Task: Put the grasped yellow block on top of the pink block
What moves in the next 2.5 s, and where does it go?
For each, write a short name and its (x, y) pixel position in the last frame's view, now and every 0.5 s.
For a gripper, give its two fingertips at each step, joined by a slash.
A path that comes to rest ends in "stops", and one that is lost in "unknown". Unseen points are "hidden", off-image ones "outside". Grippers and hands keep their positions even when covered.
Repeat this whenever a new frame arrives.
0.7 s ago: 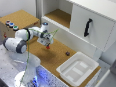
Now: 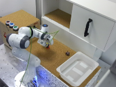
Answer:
gripper: (48, 44)/(46, 43) (49, 44)/(47, 43) (50, 44)/(46, 41) (49, 40)/(44, 37) (47, 38)/(42, 35) (47, 37)/(42, 35)

